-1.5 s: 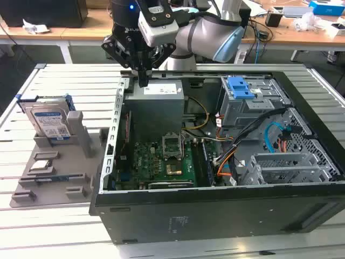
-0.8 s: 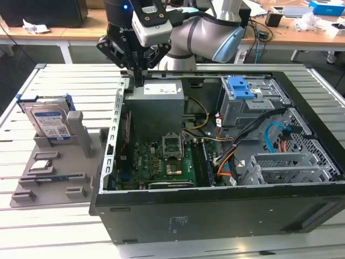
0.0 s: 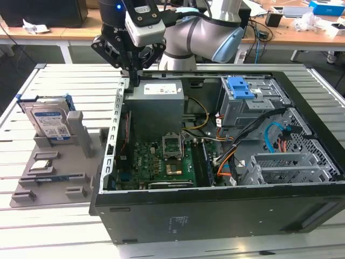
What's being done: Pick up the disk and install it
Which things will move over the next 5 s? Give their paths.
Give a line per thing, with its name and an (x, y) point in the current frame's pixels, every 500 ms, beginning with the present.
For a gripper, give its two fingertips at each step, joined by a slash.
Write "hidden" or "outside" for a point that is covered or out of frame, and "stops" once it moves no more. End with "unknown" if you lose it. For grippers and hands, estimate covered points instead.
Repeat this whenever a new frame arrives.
gripper: (134, 84)/(134, 84) (131, 84)/(131, 84) (130, 84)/(130, 84) (128, 84)/(128, 84) (126, 84)/(126, 84) (123, 84)/(123, 84) (122, 84)/(121, 84) (120, 84)/(119, 84) (116, 84)/(115, 84) (112, 84)/(111, 84) (107, 84)/(107, 84)

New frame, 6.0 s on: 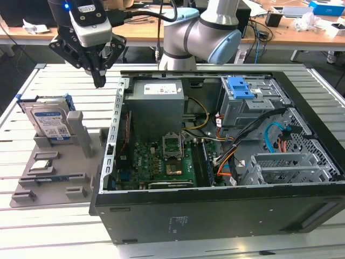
gripper: (100, 84)/(100, 84) (95, 84)/(95, 84) (91, 84)/(90, 84) (87, 84)/(87, 84) (83, 84)/(83, 84) (75, 84)/(75, 84) (70, 84)/(70, 84) (61, 85)/(61, 85) (52, 85)/(51, 85) (43, 85)/(43, 85) (37, 85)/(37, 85)

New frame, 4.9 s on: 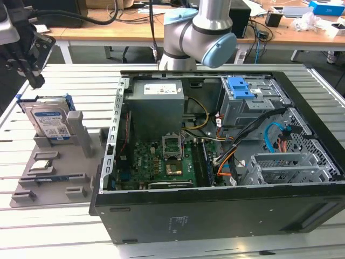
gripper: (38, 85)/(37, 85) (33, 85)/(33, 85) (27, 85)/(27, 85) (21, 85)/(21, 85) (17, 85)/(17, 85) (12, 85)/(12, 85) (8, 85)/(7, 85) stops

